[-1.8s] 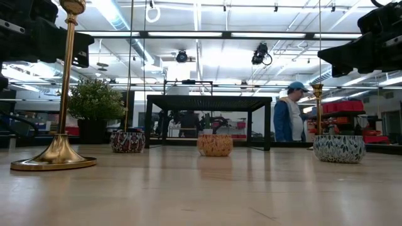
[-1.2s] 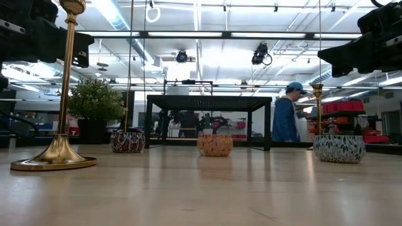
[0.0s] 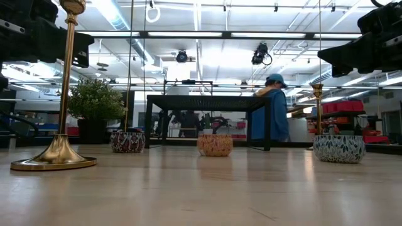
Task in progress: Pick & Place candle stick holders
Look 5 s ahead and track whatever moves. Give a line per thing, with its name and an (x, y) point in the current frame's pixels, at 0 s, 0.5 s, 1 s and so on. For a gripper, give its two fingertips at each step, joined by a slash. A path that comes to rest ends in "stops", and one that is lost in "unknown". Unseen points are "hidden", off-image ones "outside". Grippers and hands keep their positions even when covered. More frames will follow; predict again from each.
robot's left gripper: (93, 42)/(92, 42) (93, 42)/(91, 42) (93, 42)/(91, 42) (93, 42)/(92, 42) (93, 42)/(91, 42) (93, 27)/(92, 26) (94, 11)/(93, 11) outside outside (92, 7)/(88, 2) (69, 21)/outside

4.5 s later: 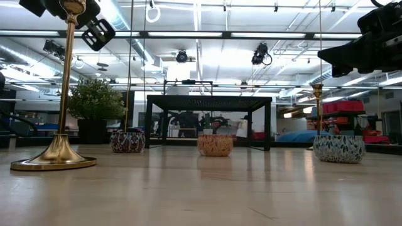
tall gold candlestick holder: (63, 84) (63, 84) (63, 84) (61, 83) (57, 82) (53, 81) (44, 75) (131, 22) (157, 21) (183, 19) (203, 18)
robot's left gripper: (92, 7)/(88, 2) (69, 21)/outside (75, 77)/(26, 51) (90, 77)/(42, 50) (78, 56)/(41, 35) (67, 51)/(52, 42) (70, 33)/(65, 30) outside outside (202, 1)/outside (203, 3)/(203, 2)
robot's right gripper: (318, 55)/(318, 55) (318, 55)/(318, 55) (318, 55)/(318, 55) (318, 55)/(318, 55) (318, 55)/(318, 55) (318, 55)/(318, 55) (318, 55)/(318, 55) (318, 55)/(318, 55) (318, 55)/(318, 55) (317, 55)/(317, 55) (317, 47)/(317, 47)

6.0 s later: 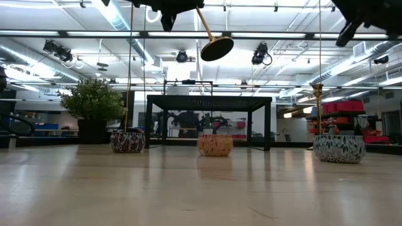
robot's right gripper: outside outside outside outside outside/(240, 1) outside (215, 1)/(214, 20) (199, 12)/(201, 29) (198, 8)/(199, 25) (193, 11)/(194, 28) (192, 17)/(193, 28)

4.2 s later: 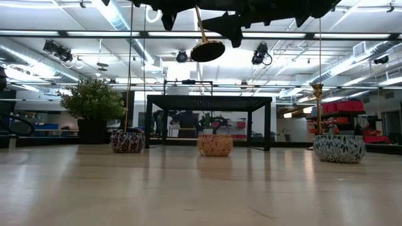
tall gold candlestick holder: (200, 20) (200, 20) (200, 19) (200, 20) (200, 21) (212, 5) (226, 7) (231, 18) (234, 23) (235, 24) (236, 26)
robot's left gripper: (204, 2)/(204, 1) (204, 2)/(204, 1) (204, 2)/(204, 1) (204, 2)/(204, 1) (204, 3)/outside (202, 2)/outside outside outside outside outside outside
robot's right gripper: (198, 6)/(199, 24) (192, 15)/(193, 31) (192, 19)/(193, 27) (193, 22)/(193, 23) (193, 23)/(193, 23) outside (220, 2)/(220, 2) (226, 21)/(226, 22) (229, 27)/(229, 27) stops

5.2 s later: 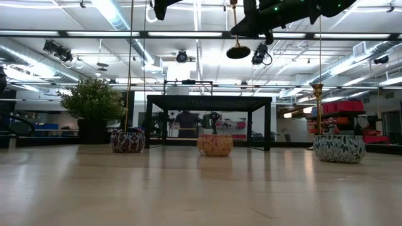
tall gold candlestick holder: (236, 27) (234, 42) (233, 56) (231, 69) stops
robot's right gripper: (231, 33)/(231, 33) (236, 51)/(236, 51) (231, 65)/(231, 66) (225, 79)/(225, 79) (224, 80)/(225, 81) (223, 78)/(229, 81) (229, 64)/(235, 68) (242, 48)/(248, 53) (258, 39)/(263, 46) (279, 36)/(283, 46) (292, 55)/(297, 62)

